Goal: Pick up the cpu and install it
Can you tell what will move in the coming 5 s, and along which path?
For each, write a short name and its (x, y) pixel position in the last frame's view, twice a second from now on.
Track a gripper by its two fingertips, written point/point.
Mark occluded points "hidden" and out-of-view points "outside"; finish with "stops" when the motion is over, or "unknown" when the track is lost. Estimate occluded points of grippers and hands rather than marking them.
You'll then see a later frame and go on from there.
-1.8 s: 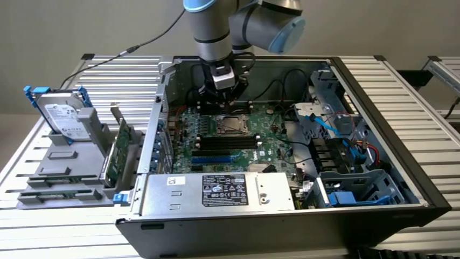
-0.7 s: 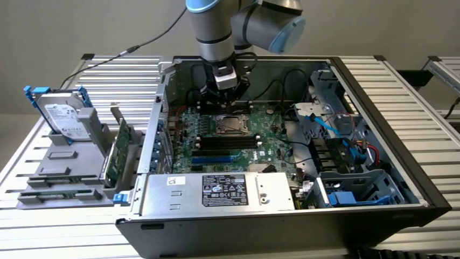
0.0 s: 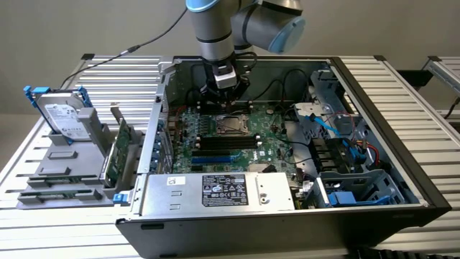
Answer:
gripper: (229, 111)/(230, 111) (229, 111)/(229, 111) (229, 111)/(229, 111) (229, 109)/(229, 109) (229, 107)/(229, 107) (229, 107)/(229, 107) (228, 107)/(228, 107) (227, 105)/(227, 105) (226, 105)/(227, 105) (224, 105)/(224, 105) (221, 105)/(221, 105)

